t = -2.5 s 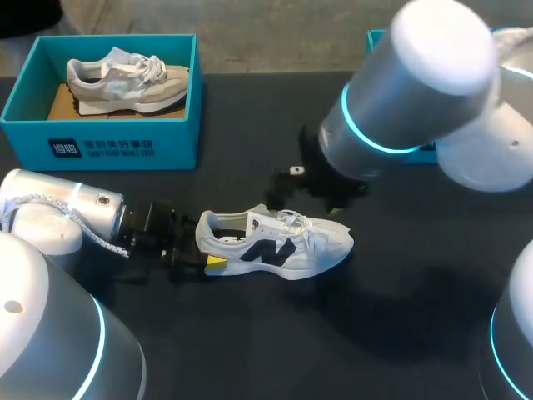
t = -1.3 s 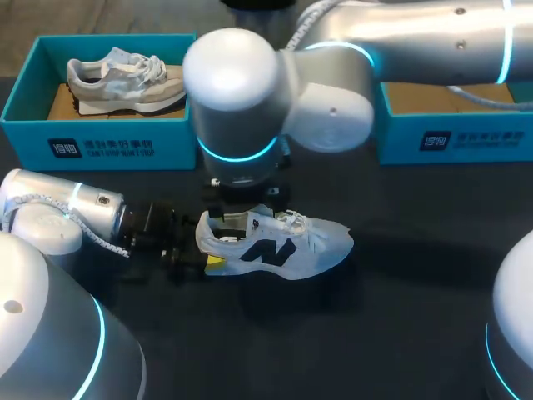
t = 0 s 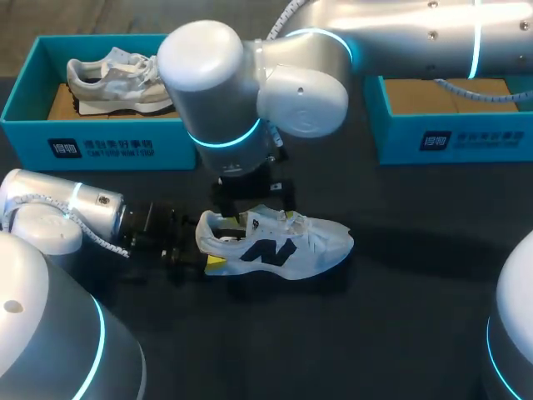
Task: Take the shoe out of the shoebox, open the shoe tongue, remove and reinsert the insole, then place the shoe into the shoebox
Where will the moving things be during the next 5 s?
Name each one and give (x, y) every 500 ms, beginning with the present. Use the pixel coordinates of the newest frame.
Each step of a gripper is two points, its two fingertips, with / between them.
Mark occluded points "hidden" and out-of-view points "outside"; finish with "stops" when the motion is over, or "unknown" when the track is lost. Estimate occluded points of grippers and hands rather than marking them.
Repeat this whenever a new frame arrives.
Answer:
robot's right gripper: (240, 220)/(284, 215) (242, 229)/(285, 221) (246, 240)/(287, 228) (261, 235)/(299, 220) (272, 228)/(291, 220) (292, 214)/(293, 214) (320, 209)/(321, 209) (337, 216)/(340, 215) (336, 221)/(370, 219) (325, 206)/(370, 198) (309, 184)/(352, 159)

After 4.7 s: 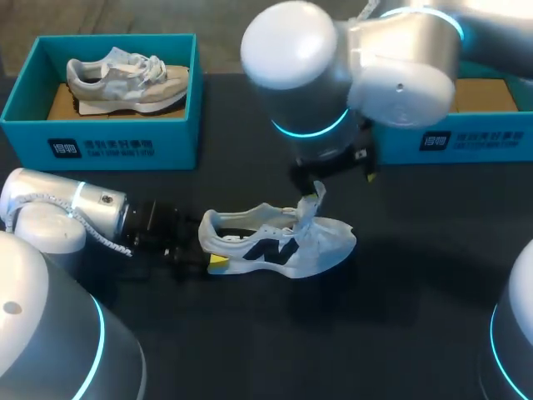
robot's right gripper: (320, 195)/(366, 181) (303, 177)/(341, 146) (303, 176)/(326, 135) (309, 177)/(331, 136) (296, 178)/(310, 139) (270, 177)/(271, 170) (266, 176)/(267, 171) (256, 198)/(256, 198) (262, 217)/(262, 217) (259, 230)/(259, 230) (264, 235)/(264, 235)

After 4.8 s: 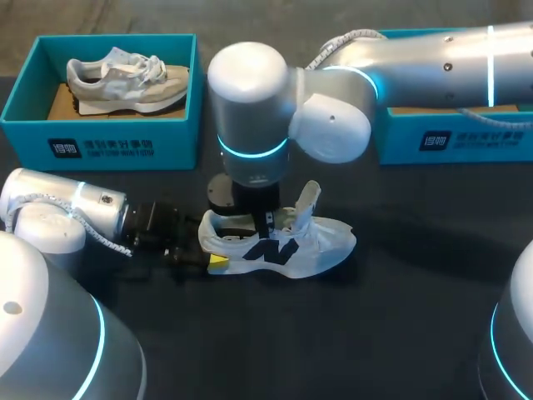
black insole: (276, 241) (276, 241) (276, 241) (276, 240) (275, 240) (274, 238) (273, 234) (270, 231) (268, 228) stops
robot's right gripper: (263, 233)/(263, 233) (264, 236)/(264, 230) (264, 242)/(262, 229) (264, 244)/(264, 242) (265, 242)/(265, 241) (270, 232)/(270, 232) (262, 225)/(262, 224) (251, 217)/(251, 217) (239, 212)/(239, 212) (229, 213)/(229, 212) (227, 213)/(226, 210)

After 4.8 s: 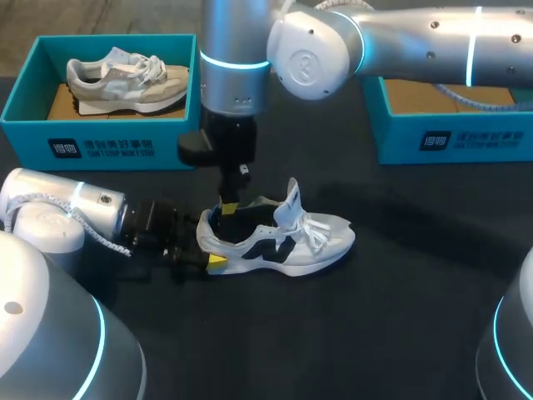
robot's right gripper: (228, 213)/(228, 213) (229, 216)/(224, 203) (234, 212)/(229, 196) (237, 205)/(233, 190) (240, 197)/(238, 187) (237, 208)/(237, 199) (235, 214)/(234, 204) (235, 220)/(234, 211) (233, 227)/(233, 218) (233, 229)/(233, 223) (231, 229)/(231, 227)

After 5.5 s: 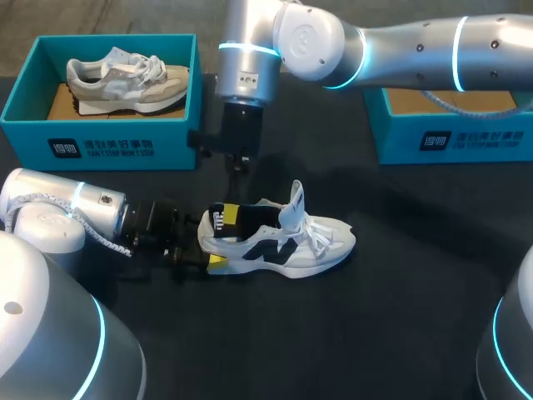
black insole: (265, 227) (248, 203) (239, 173) (228, 146) (218, 127) (219, 127) (213, 118) (220, 99) (231, 79) (231, 74) (242, 64)
robot's right gripper: (229, 224)/(229, 224) (224, 200)/(224, 199) (214, 166)/(214, 165) (198, 130)/(198, 128) (187, 117)/(187, 116) (188, 117)/(188, 116) (183, 108)/(183, 107) (201, 71)/(201, 70) (218, 41)/(218, 41) (219, 32)/(219, 32) (224, 28)/(224, 28)

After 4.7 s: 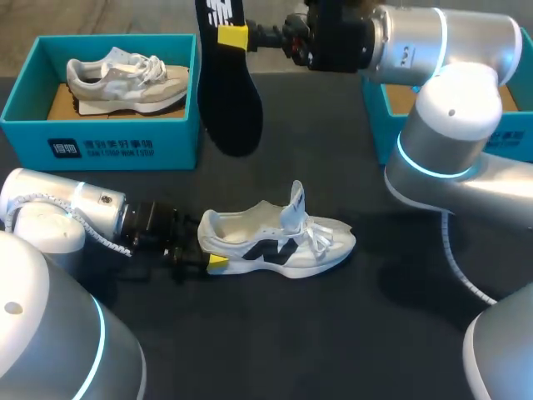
black insole: (228, 76) (251, 56) (295, 49) (312, 70) (324, 100) (328, 118) (326, 120) stops
robot's left gripper: (229, 232)/(226, 260) (229, 232)/(226, 260) (229, 232)/(226, 260) (229, 232)/(226, 260) (229, 232)/(226, 260) (229, 232)/(226, 260) (229, 232)/(226, 260) (229, 232)/(226, 260) (228, 230)/(225, 259) (218, 227)/(214, 260) (209, 221)/(206, 253)
robot's right gripper: (218, 34)/(218, 34) (239, 15)/(239, 14) outside (296, 15)/(296, 15) (311, 48)/(311, 48) (315, 68)/(315, 68) (312, 75)/(312, 75) stops

